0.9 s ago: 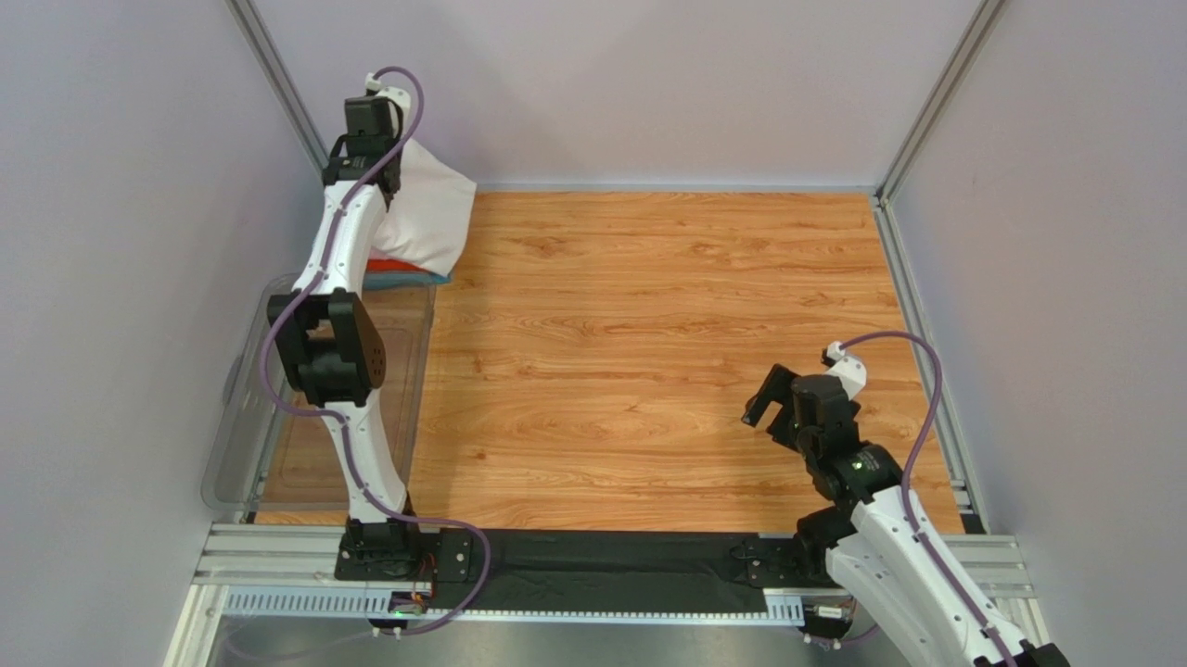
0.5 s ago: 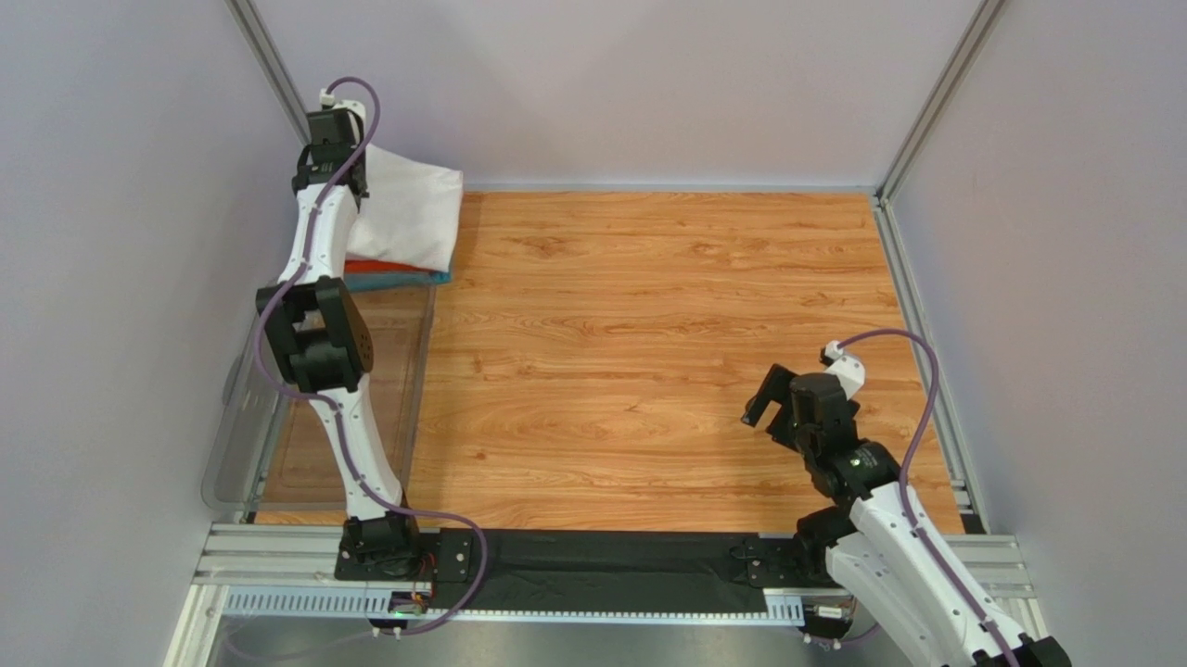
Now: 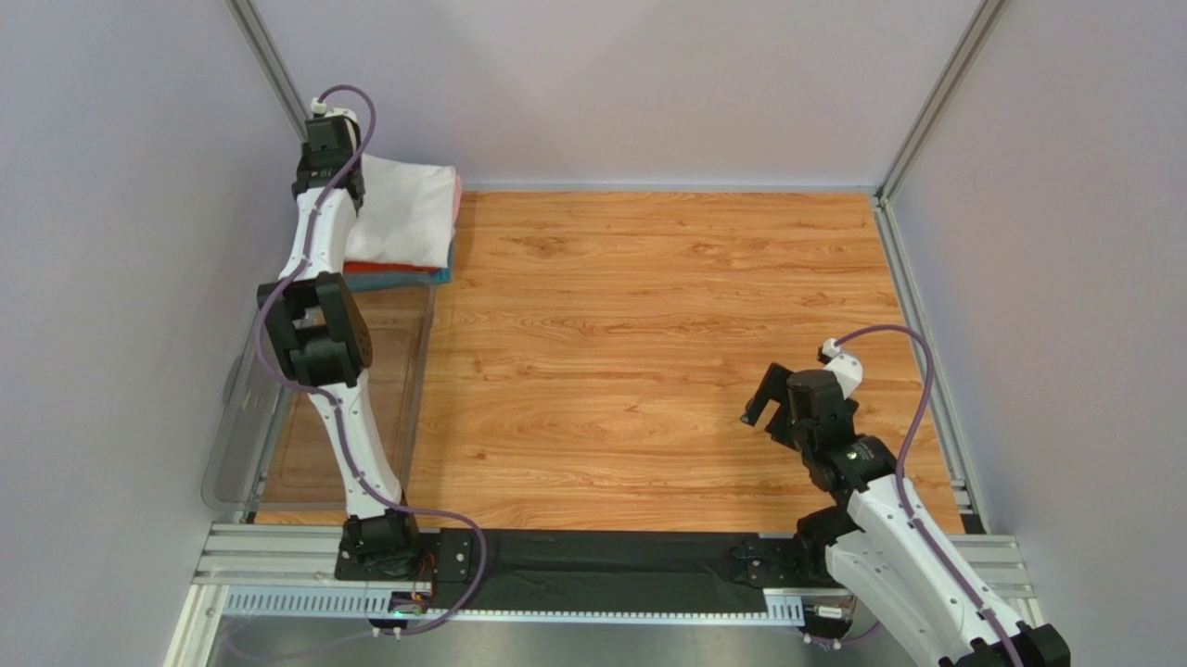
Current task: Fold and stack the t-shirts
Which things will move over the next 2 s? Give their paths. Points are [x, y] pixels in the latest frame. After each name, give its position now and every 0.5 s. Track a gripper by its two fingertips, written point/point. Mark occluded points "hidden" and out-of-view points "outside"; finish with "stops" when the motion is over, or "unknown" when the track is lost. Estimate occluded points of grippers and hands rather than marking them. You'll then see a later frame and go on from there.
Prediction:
robot's left gripper: [315, 196]/[341, 197] [315, 201]/[365, 196] [392, 200]/[442, 192] [467, 300]/[517, 299] [465, 377]/[511, 381]

